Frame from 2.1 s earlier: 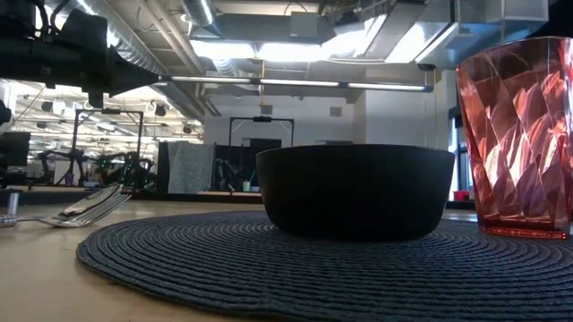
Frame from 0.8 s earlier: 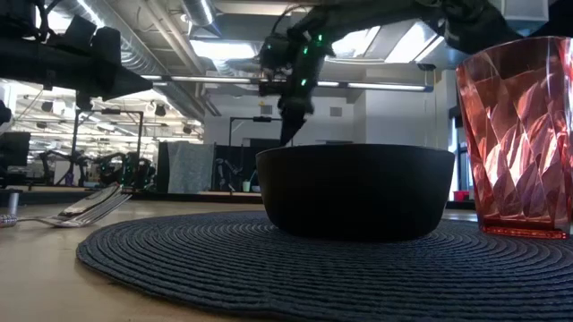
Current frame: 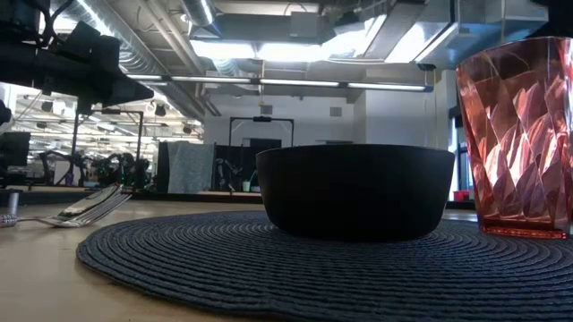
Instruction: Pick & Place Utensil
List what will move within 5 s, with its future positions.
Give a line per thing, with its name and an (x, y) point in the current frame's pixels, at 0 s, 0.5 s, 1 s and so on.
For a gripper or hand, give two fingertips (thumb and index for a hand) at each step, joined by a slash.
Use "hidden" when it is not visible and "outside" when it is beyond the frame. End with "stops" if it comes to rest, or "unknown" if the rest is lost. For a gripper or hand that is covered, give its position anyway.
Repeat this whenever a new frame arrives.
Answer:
robot's left gripper: (153, 94)/(153, 94) (155, 93)/(155, 93) (151, 86)/(151, 86) (159, 70)/(159, 70) (247, 101)/(247, 101) (307, 173)/(307, 173) (300, 188)/(308, 187) (299, 195)/(313, 192) (297, 180)/(308, 176) (283, 176)/(292, 175) (296, 179)/(299, 181)
robot's right gripper: outside outside outside outside outside/(458, 0) (456, 26)/(455, 27) (458, 35)/(457, 35) (457, 31)/(457, 31) (457, 31)/(457, 31) (457, 32)/(456, 33) (458, 36)/(456, 37)

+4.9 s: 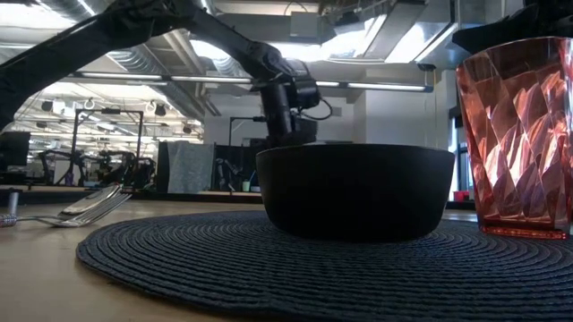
robot's left gripper: (291, 180)/(296, 181) (300, 176)/(290, 180) (296, 192)/(283, 195) (301, 194)/(287, 197) (302, 203)/(288, 206) (294, 205)/(290, 206) (283, 203)/(283, 203) (297, 200)/(297, 200) (296, 184)/(296, 184) (320, 153)/(320, 153) (340, 145)/(340, 145)
robot's right gripper: (458, 36)/(456, 37) (457, 38)/(456, 39) (457, 28)/(456, 29) (458, 10)/(458, 10) (460, 1)/(459, 1) stops

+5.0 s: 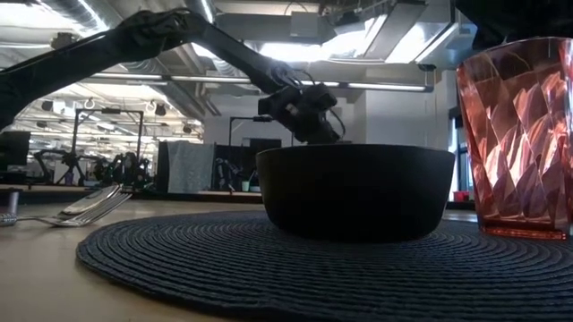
robot's left gripper: (340, 145)/(340, 145) (337, 164)/(336, 164) (327, 142)/(327, 141) (301, 175)/(301, 174) (311, 211)/(310, 211) (317, 204)/(317, 204) (301, 215)/(301, 215) (283, 217)/(283, 217) (270, 215)/(270, 215) (286, 211)/(286, 211) (308, 135)/(308, 134)

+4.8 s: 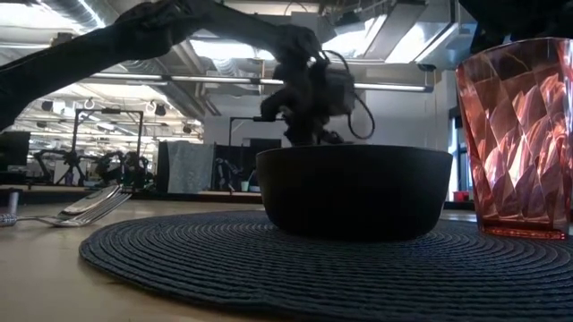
human hand: outside outside outside outside outside (98, 45)/(222, 52) (83, 39)/(224, 52) (62, 38)/(198, 50) outside outside outside
robot's left gripper: (315, 169)/(315, 168) (299, 142)/(299, 142) (303, 143)/(303, 143) (268, 181)/(264, 180) (278, 189)/(263, 189) (276, 202)/(262, 203) (276, 202)/(265, 203) (274, 202)/(263, 203) (264, 208)/(252, 208) (268, 202)/(256, 202) (269, 194)/(259, 195)
robot's right gripper: outside outside outside outside/(463, 2) (460, 10)/(458, 12) stops

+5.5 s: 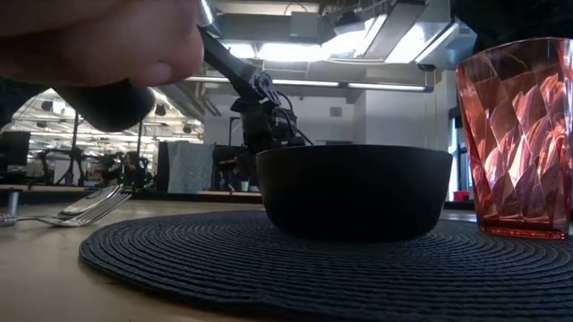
human hand: (166, 73)/(192, 61) (150, 116)/(233, 73) (65, 168)/(258, 125) (17, 193)/(284, 144) (27, 178)/(310, 112) (36, 175)/(326, 109) outside outside outside outside outside
robot's left gripper: (274, 189)/(263, 191) (275, 192)/(266, 195) (272, 206)/(264, 209) (276, 207)/(269, 208) (277, 206)/(269, 208) (285, 204)/(277, 206) (278, 214)/(277, 214) (288, 186)/(287, 186) (303, 108)/(303, 108) (315, 68)/(315, 68) (313, 61)/(313, 61)
robot's right gripper: (456, 5)/(454, 6) (456, 0)/(455, 2) (456, 0)/(455, 2) (456, 0)/(455, 2) (456, 0)/(455, 2) (456, 0)/(455, 2) outside/(455, 2) outside/(455, 1) outside/(455, 2) (456, 0)/(455, 2) (445, 34)/(444, 36)

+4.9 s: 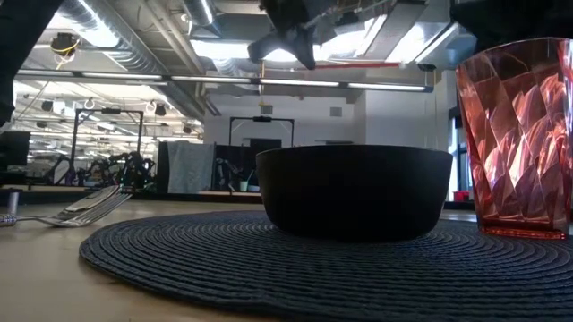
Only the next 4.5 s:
red plastic straw: (334, 67) (360, 33) (376, 8) (377, 8) (382, 9) (389, 4) (387, 11) (401, 9) (435, 2) (427, 4)
robot's left gripper: (312, 67)/(312, 67) (315, 21)/(315, 21) outside outside outside outside outside outside outside outside
robot's right gripper: (452, 13)/(450, 15) (449, 23)/(442, 36) outside outside (352, 15)/(362, 29) (342, 9)/(347, 20) (343, 12)/(344, 13) (353, 12)/(353, 12) outside outside

